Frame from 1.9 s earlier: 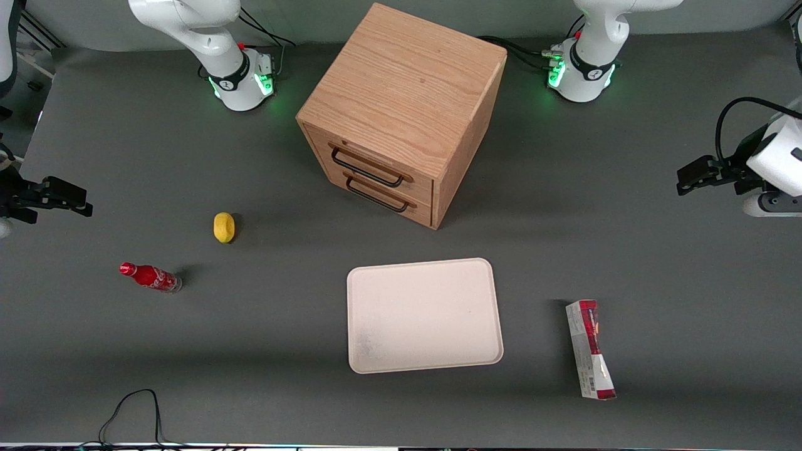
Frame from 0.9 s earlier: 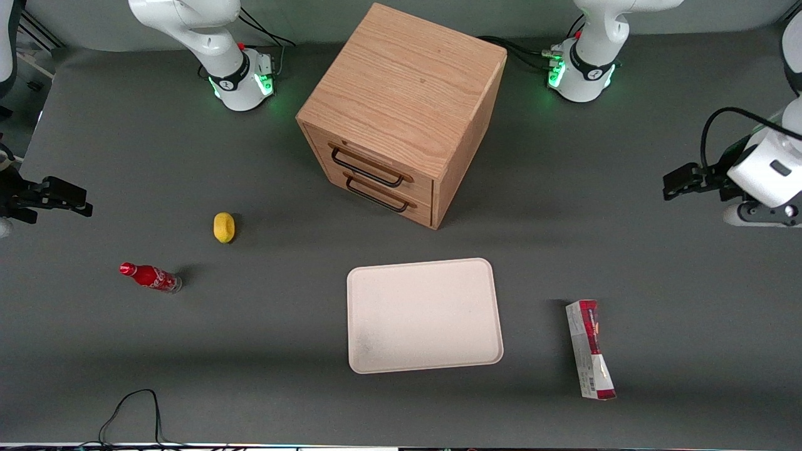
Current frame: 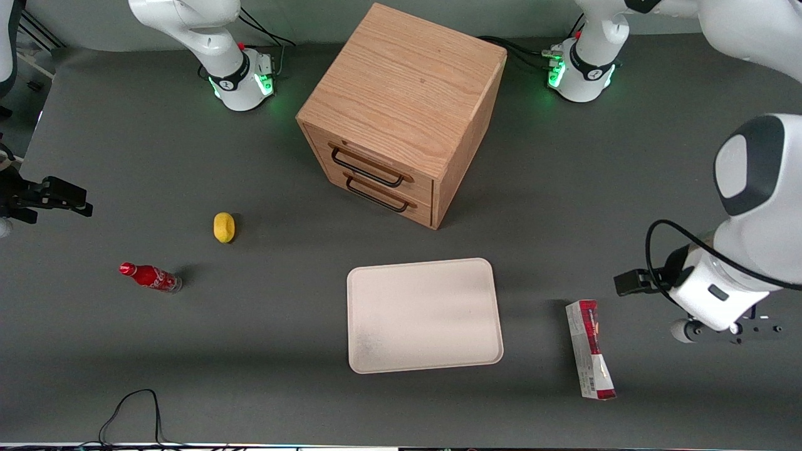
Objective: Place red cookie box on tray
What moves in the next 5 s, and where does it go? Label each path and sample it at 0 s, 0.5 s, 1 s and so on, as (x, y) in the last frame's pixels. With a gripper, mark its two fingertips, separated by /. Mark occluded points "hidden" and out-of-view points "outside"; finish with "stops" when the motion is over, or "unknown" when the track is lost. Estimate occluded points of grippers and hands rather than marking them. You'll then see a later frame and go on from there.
red cookie box: (590, 348) (590, 348) (590, 348) (590, 348) (590, 348) (590, 348) (589, 349) (592, 346) (612, 332) (648, 298) (592, 284)
gripper: (621, 291)/(672, 289) (630, 310)/(679, 306) (612, 322)/(659, 316) (594, 337)/(636, 331) (586, 343)/(625, 338) (573, 341)/(609, 337) (575, 340)/(597, 337) (585, 338)/(587, 337) (607, 320)/(609, 320) (648, 285)/(650, 284) (582, 269)/(584, 269)

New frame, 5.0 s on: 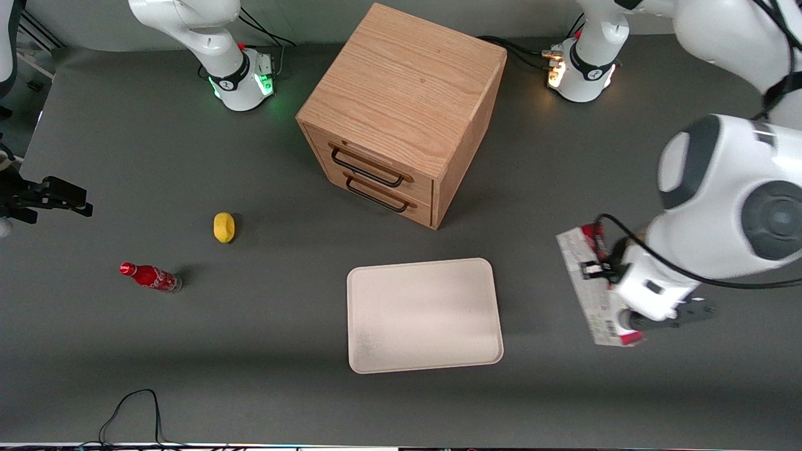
red cookie box: (600, 284) (504, 278) (485, 288) (483, 302) stops
gripper: (593, 272)/(595, 271) (497, 267)/(499, 267) (481, 276)/(483, 276) (476, 291)/(478, 291) (480, 299)/(482, 299) (470, 299)/(494, 299) (483, 259)/(527, 260) (531, 224)/(581, 222) (638, 220)/(689, 220) (678, 212)/(730, 213) (695, 201)/(748, 199)

